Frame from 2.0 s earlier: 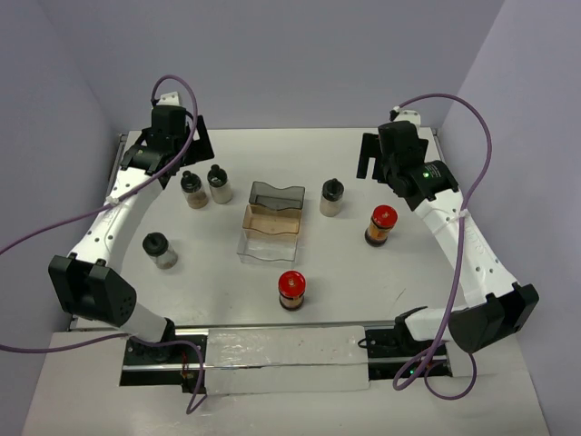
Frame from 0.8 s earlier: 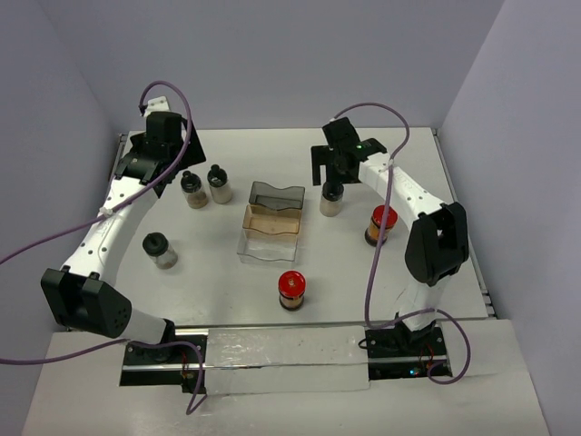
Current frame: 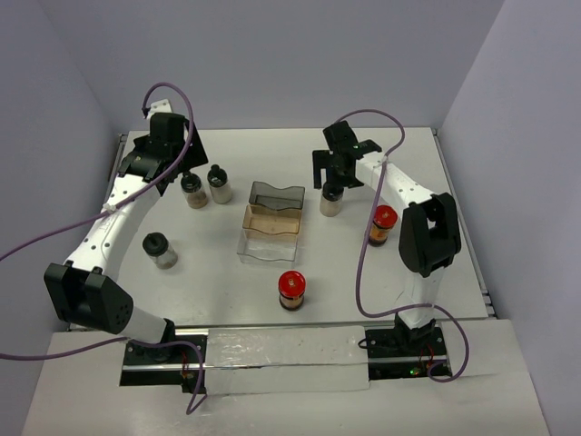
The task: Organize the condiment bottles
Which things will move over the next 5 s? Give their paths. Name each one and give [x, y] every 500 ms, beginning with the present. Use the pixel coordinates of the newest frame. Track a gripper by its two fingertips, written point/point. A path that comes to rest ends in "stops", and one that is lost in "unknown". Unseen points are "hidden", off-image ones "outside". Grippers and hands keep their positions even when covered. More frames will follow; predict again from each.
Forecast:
white bottle with black spout cap: [331, 197] [332, 197] [334, 197] [310, 162] [292, 174] [292, 190] [292, 195] stops
robot's left gripper: [165, 166]/[197, 156] [165, 166]/[197, 156] [165, 166]/[197, 156] [163, 166]/[196, 156] [162, 167]/[194, 157] [161, 169]/[193, 158] [162, 169]/[195, 159] [184, 167]/[216, 161] [205, 168]/[234, 163] [205, 177]/[232, 171] [206, 178]/[233, 172]
robot's right gripper: [320, 188]/[348, 186] [323, 189]/[347, 188] [325, 191]/[346, 189] [301, 156]/[324, 153] [282, 173]/[304, 169] [282, 188]/[303, 183] [279, 196]/[305, 189] [277, 183]/[306, 177] [327, 154]/[361, 153] [332, 169]/[365, 169] [328, 173]/[360, 172]

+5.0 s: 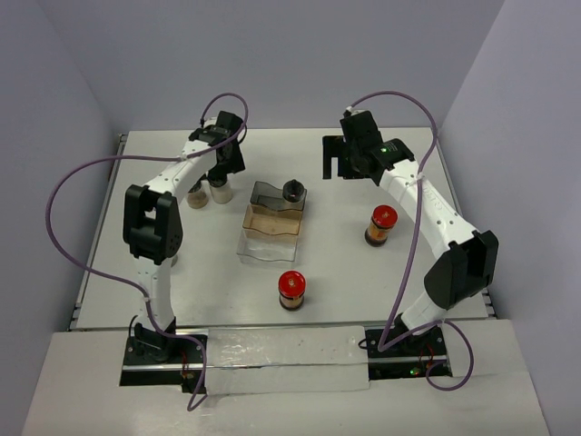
white bottle with black spout cap: [219, 184] [220, 184] [211, 176] [238, 167] [256, 172] [263, 178] [263, 185] [264, 190] stops
robot's left gripper: [206, 178]/[233, 173] [208, 182]/[228, 178] [201, 175]/[221, 172] [226, 157]/[247, 156] [247, 167]/[267, 167] [254, 168]/[275, 168] [254, 178]/[274, 179] [253, 183]/[273, 184] [249, 182]/[277, 181] [214, 147]/[244, 139] [166, 177]/[193, 162]

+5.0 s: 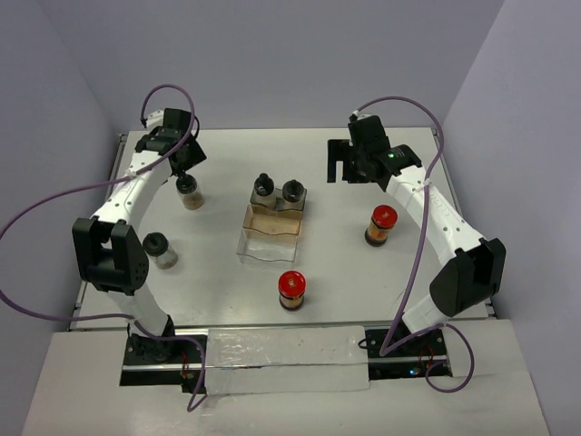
brown spice bottle with black cap: [189, 191] [189, 191] [189, 191] [191, 191] [192, 191] [192, 190] [198, 173] [234, 189] [253, 201] [260, 210] [260, 216]
robot's left gripper: [166, 177]/[193, 162] [172, 186]/[197, 171] [176, 190]/[198, 176] [179, 190]/[197, 179] [180, 192]/[199, 182] [182, 190]/[200, 182] [185, 173]/[207, 168] [220, 186]/[242, 185] [241, 195]/[263, 196] [249, 207]/[269, 209] [249, 215]/[268, 216]
robot's right gripper: [331, 176]/[363, 176] [329, 178]/[361, 178] [329, 178]/[361, 178] [329, 178]/[361, 178] [329, 178]/[361, 178] [329, 178]/[361, 178] [329, 178]/[361, 178] [332, 177]/[364, 177] [344, 182]/[376, 184] stops

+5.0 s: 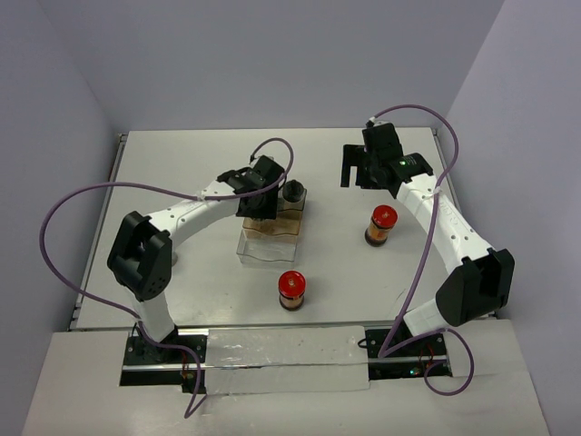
clear shaker with flat black lid: [160, 251] [160, 251] [160, 251] [160, 251] [160, 251] [160, 251] [160, 251] [161, 250] [161, 250] [169, 216] [226, 193]
robot's left gripper: [249, 214]/[269, 216] [243, 214]/[271, 215] [232, 193]/[265, 191] [166, 236]/[198, 221] [147, 255]/[174, 234] [146, 255]/[170, 233] [147, 255]/[171, 235] [149, 253]/[169, 236] [149, 252]/[167, 237] [150, 219]/[172, 207] [199, 182]/[224, 180]

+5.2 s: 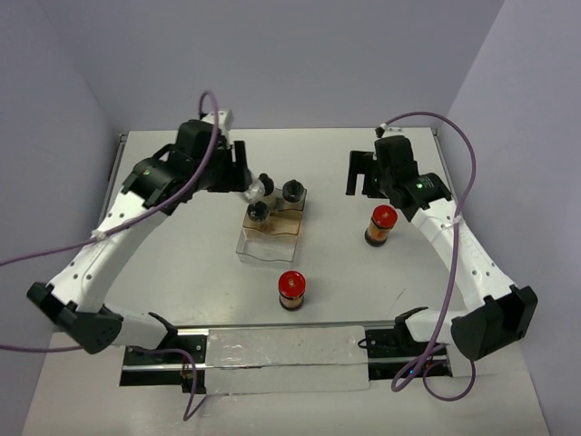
clear shaker with flat black lid: [247, 186] [278, 201] [285, 203] [285, 208] [284, 216] stops
robot's left gripper: [226, 178]/[251, 179] [263, 192]/[286, 196] [271, 194]/[293, 198] [272, 200]/[293, 204] [273, 207]/[294, 211] [271, 207]/[300, 213] [280, 197]/[313, 205] [279, 262]/[313, 275] [278, 281]/[310, 291] [281, 286]/[306, 295] [275, 283]/[300, 292]
robot's right gripper: [349, 184]/[382, 186] [363, 188]/[398, 191] [374, 188]/[410, 193] stops

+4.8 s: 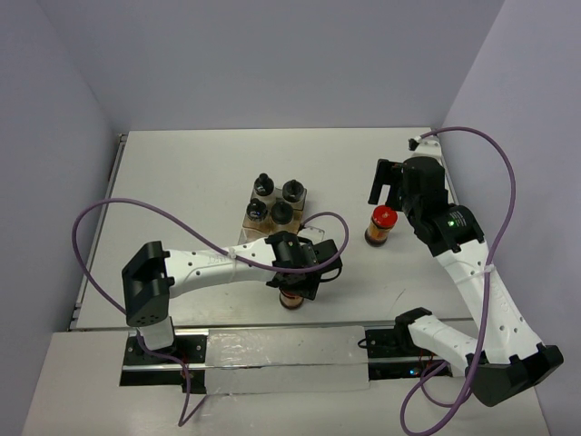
sauce jar with red lid: [291, 290] [291, 277] [266, 237] [257, 232] [254, 238] stops
robot's left gripper: [279, 285]/[304, 293] [277, 271]/[303, 278] [246, 231]/[273, 230] [242, 227]/[268, 226] [241, 235]/[265, 234] [241, 237]/[266, 236] [237, 227]/[269, 224] [218, 196]/[254, 188] [200, 196]/[234, 186] stops
robot's right gripper: [375, 187]/[411, 192] [373, 187]/[409, 191] [370, 186]/[405, 190] [369, 184]/[404, 188] [369, 184]/[404, 188] [369, 184]/[404, 188] [374, 191]/[409, 195] [373, 208]/[406, 212] [370, 218]/[402, 222] [367, 217]/[397, 221] [370, 219]/[394, 222]

